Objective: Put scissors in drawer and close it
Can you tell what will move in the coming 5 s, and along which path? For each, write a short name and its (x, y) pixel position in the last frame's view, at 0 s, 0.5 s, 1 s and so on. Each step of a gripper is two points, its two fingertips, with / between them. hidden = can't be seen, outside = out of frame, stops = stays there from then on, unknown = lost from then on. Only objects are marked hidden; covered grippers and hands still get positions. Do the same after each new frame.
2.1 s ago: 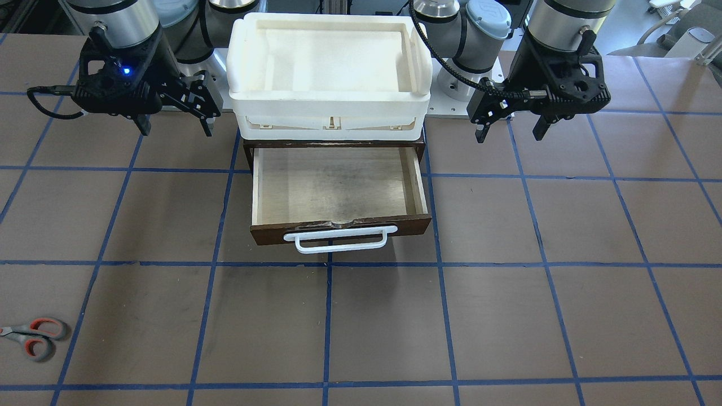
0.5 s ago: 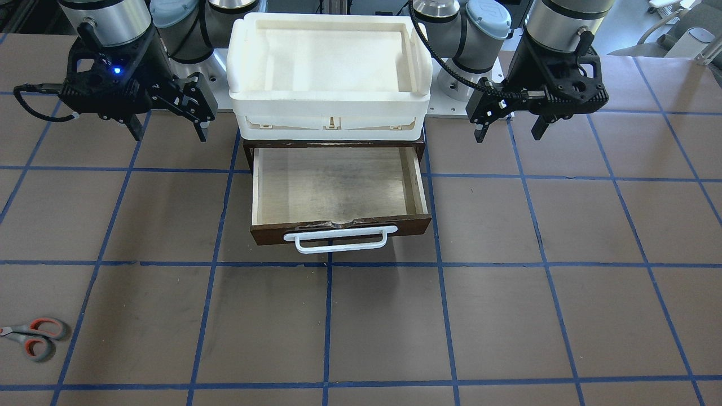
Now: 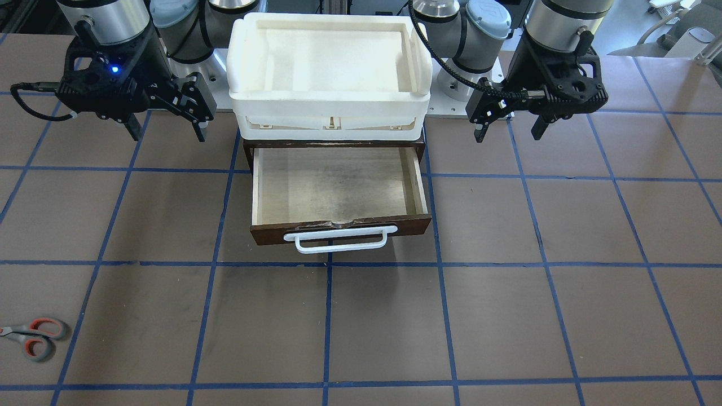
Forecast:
left gripper: (137, 140)/(202, 141) (137, 142)/(202, 142) (133, 147)/(199, 145) (93, 184)/(158, 170) (53, 221)/(117, 195) (15, 256)/(77, 220) (8, 268)/(50, 243) (1, 280)/(23, 265) (0, 302)/(18, 284) (0, 319)/(16, 297) (0, 334)/(14, 307)

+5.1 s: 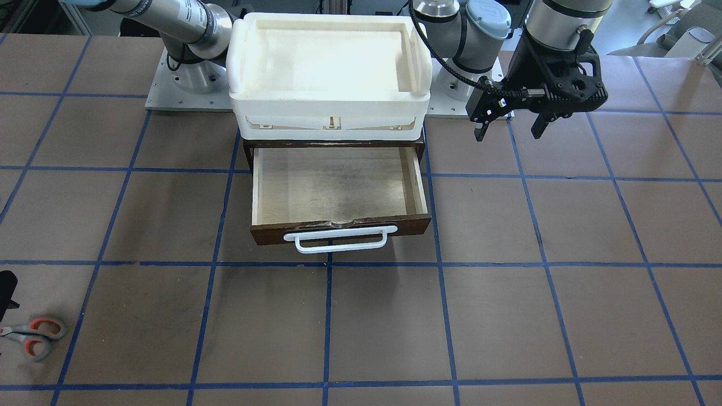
scissors with orange-grey handles: (17, 335) (17, 335) (17, 335) (15, 335) (13, 336) (6, 324) (46, 296) (109, 269) (200, 243) (253, 222) (307, 202)
left gripper: (0, 336)/(14, 309) (2, 345)/(16, 314) (5, 354)/(18, 318) (4, 354)/(14, 323) (0, 346)/(5, 328) outside outside (84, 275)/(87, 261) (174, 248)/(178, 236) (236, 228)/(238, 216) (298, 208)/(299, 197)

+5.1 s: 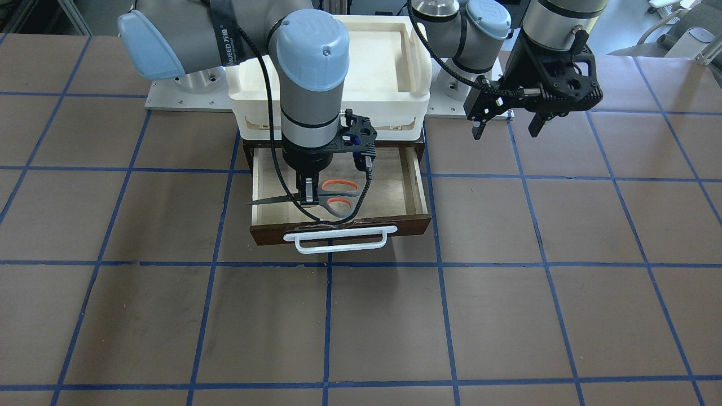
scissors with orange-grey handles: (315, 198) (323, 194) (331, 189) (334, 192) (335, 197) stops
left gripper: (307, 205)/(308, 194) (318, 200)/(319, 189) (329, 195)/(330, 185) (302, 205)/(308, 191) (266, 220)/(279, 200) (228, 222)/(253, 203) (189, 203)/(234, 194) (151, 183)/(215, 184) (140, 173)/(207, 176) (134, 164)/(201, 169) (130, 158)/(198, 163)
right gripper: (476, 139)/(532, 136) (476, 139)/(532, 136) (476, 139)/(532, 135) (476, 139)/(532, 135) (476, 139)/(532, 135) (474, 147)/(531, 144) (468, 172)/(526, 170) (462, 196)/(522, 195) (430, 225)/(480, 223) (394, 253)/(432, 251) (372, 270)/(402, 268)

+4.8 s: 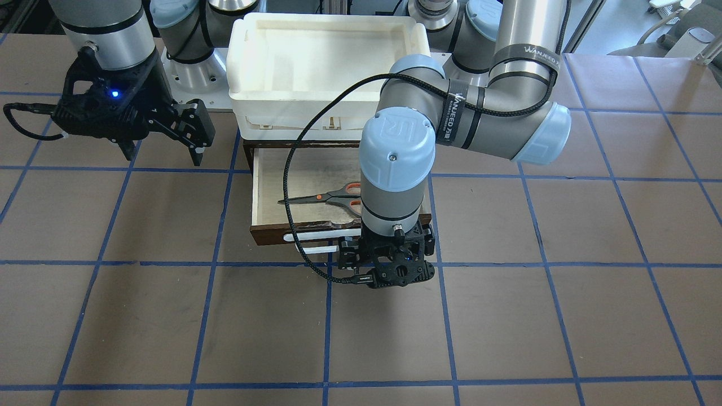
scissors with orange-grey handles: (336, 200) (336, 200) (336, 200) (336, 200) (336, 192) (336, 184) (336, 176) (336, 167) hidden hidden hidden
wooden drawer with white handle: (338, 195) (338, 195) (338, 195) (338, 195) (338, 188) (337, 181) (337, 172) (336, 164) (335, 152) (335, 144) (335, 140)
right gripper: (372, 271)/(404, 268) (372, 268)/(399, 266) (372, 265)/(395, 264) (372, 263)/(390, 262) (374, 255)/(392, 254) (375, 247)/(393, 246) (376, 238)/(394, 236) (378, 228)/(396, 227) (380, 216)/(398, 215) (379, 208)/(397, 207) (380, 203)/(398, 202)

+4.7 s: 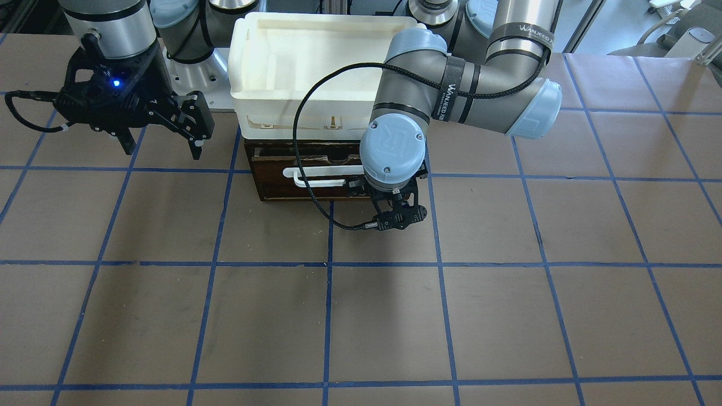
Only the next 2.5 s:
right gripper: (379, 206)/(397, 205) (381, 201)/(399, 200) (383, 196)/(401, 195) (395, 188)/(423, 188) (417, 178)/(463, 179) (438, 168)/(501, 170)

